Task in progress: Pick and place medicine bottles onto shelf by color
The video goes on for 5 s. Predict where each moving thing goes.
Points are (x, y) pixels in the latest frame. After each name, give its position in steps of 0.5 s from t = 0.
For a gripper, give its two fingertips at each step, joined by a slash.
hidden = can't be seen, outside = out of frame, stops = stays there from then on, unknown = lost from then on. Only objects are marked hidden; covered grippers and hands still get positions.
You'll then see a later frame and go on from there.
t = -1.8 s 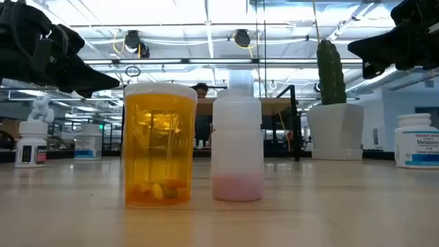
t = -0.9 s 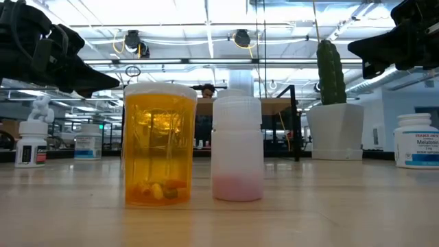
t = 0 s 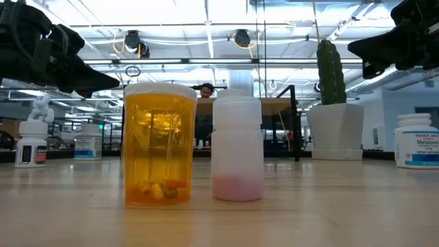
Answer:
white bottle with purple label: (232, 132) (232, 132) (232, 132) (232, 132) (232, 132) (232, 132) (232, 132) (232, 132) (232, 132) (232, 129) (233, 84)
robot's left gripper: (120, 84)/(118, 83) (120, 84)/(119, 83) (120, 84)/(119, 83) (121, 79)/(120, 78) (124, 72)/(123, 71) (125, 59)/(125, 57) (128, 77)/(128, 75) (132, 91)/(132, 88) (132, 98)/(132, 93) (129, 105)/(128, 99) (135, 82)/(133, 75)
robot's right gripper: (351, 58)/(351, 58) (351, 58)/(351, 58) (349, 56)/(349, 56) (343, 55)/(343, 55) (329, 67)/(329, 68) (296, 39)/(297, 44) (255, 50)/(253, 59) (226, 52)/(225, 67) (224, 94)/(223, 101) (223, 97)/(223, 103) (222, 38)/(225, 44)

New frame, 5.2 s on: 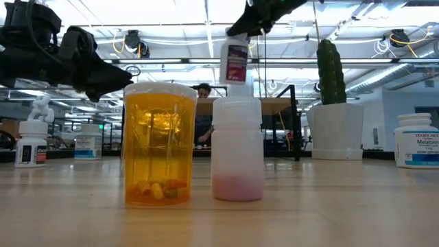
white bottle with purple label: (234, 57) (259, 78) stops
white bottle with blue label: (89, 142) (89, 142) (89, 142) (89, 142) (88, 142) (87, 142) (87, 141) (87, 141) (88, 141) (96, 135) (113, 119)
robot's left gripper: (134, 83)/(132, 76) (135, 85)/(134, 79) (134, 89)/(133, 83) (113, 93)/(115, 90) (90, 114)/(103, 113) (85, 128)/(101, 128) (84, 138)/(98, 138) (84, 139)/(99, 138) (84, 139)/(100, 138) (90, 144)/(104, 140) (104, 137)/(112, 125)
robot's right gripper: (230, 33)/(234, 36) (251, 65)/(258, 67) (250, 72)/(259, 75) (249, 52)/(258, 58) (248, 19)/(253, 33) (246, 13)/(250, 28) (244, 15)/(249, 29) (242, 40)/(247, 52) (242, 39)/(246, 52) (224, 40)/(227, 53) (187, 62)/(195, 71)

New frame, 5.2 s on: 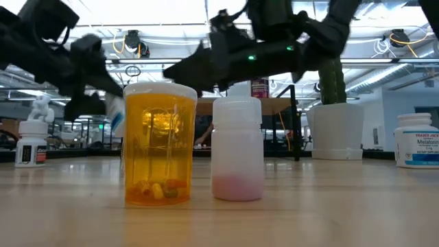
white bottle with blue label: (120, 113) (143, 71) (165, 62) hidden hidden hidden hidden hidden (206, 32) (203, 46) (200, 59)
robot's left gripper: (125, 110)/(130, 93) (142, 75)/(145, 56) (166, 63)/(173, 44) (177, 31)/(179, 9) (190, 4)/outside outside outside outside (205, 29)/(207, 26) (204, 41)/(204, 36) (204, 48)/(204, 44)
robot's right gripper: (162, 74)/(173, 83) (152, 62)/(165, 71) (157, 62)/(170, 67) (170, 28)/(175, 37) outside/(207, 1) outside outside outside/(205, 7) (221, 36)/(220, 43) (228, 35)/(224, 47) (212, 55)/(211, 62)

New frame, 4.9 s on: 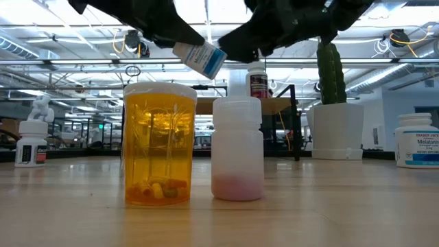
white bottle with blue label: (200, 58) (199, 60) (201, 46) (207, 24) (212, 14) (209, 30) (203, 51) (202, 56) (219, 59) (237, 63) (252, 69)
robot's left gripper: (204, 48)/(204, 43) (204, 49)/(204, 44) (198, 49)/(202, 44) (200, 35)/(205, 26) (211, 20)/(214, 15) (202, 40)/(206, 39) (199, 63)/(201, 61) (198, 66)/(199, 64) (199, 65)/(200, 64) (198, 65)/(202, 59) (197, 66)/(203, 58)
robot's right gripper: (217, 43)/(212, 55) (211, 53)/(209, 58) (207, 46)/(207, 50) (225, 13)/(223, 20) (222, 11)/(220, 18) (219, 35)/(221, 46) (217, 34)/(219, 43) (201, 18)/(200, 30) (192, 35)/(192, 43) (201, 28)/(200, 35) (247, 63)/(250, 63)

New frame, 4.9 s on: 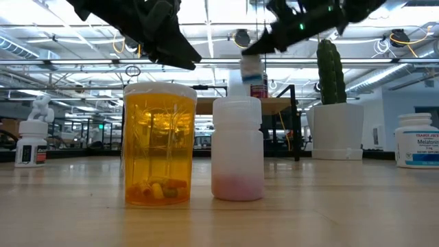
white bottle with blue label: (251, 67) (257, 77) (260, 83) stops
robot's left gripper: (196, 68)/(201, 61) (200, 61)/(205, 53) (198, 66)/(202, 58) (197, 67)/(201, 60) (197, 67)/(201, 60) (197, 67)/(201, 60) (202, 57)/(207, 51) (213, 69)/(223, 56) (234, 29)/(239, 6) (260, 49)/(268, 36) (254, 55)/(262, 41)
robot's right gripper: (243, 54)/(245, 54) (253, 71)/(254, 74) (253, 70)/(255, 73) (265, 60)/(267, 63) (264, 80)/(265, 81) (262, 78)/(262, 79) (254, 49)/(252, 53) (273, 35)/(264, 44) (339, 72)/(331, 78) (395, 85)/(389, 90) (437, 114)/(416, 111)

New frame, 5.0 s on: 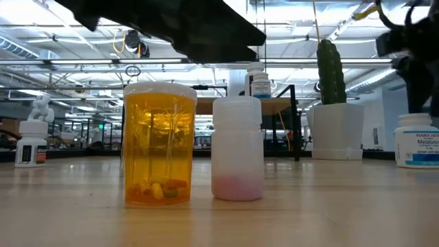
white bottle with blue label: (418, 141) (418, 141) (390, 133) (320, 73) (268, 72) (264, 79) (266, 81) stops
robot's left gripper: (254, 55)/(262, 41) (250, 54)/(260, 40) (242, 59)/(257, 49) (231, 64)/(248, 62) (229, 80)/(245, 83) (228, 84)/(243, 88) (226, 87)/(242, 90) (226, 87)/(242, 90) (232, 86)/(244, 87) (240, 88)/(250, 83) (241, 87)/(254, 81)
robot's right gripper: (437, 114)/(416, 111) (436, 141)/(416, 136) (399, 131)/(391, 131) (324, 71)/(321, 77) (270, 69)/(269, 70) (270, 79)/(270, 79) (270, 79)/(270, 79) (269, 77)/(271, 78) (279, 30)/(278, 39) (287, 45)/(281, 59) (281, 55)/(279, 67)

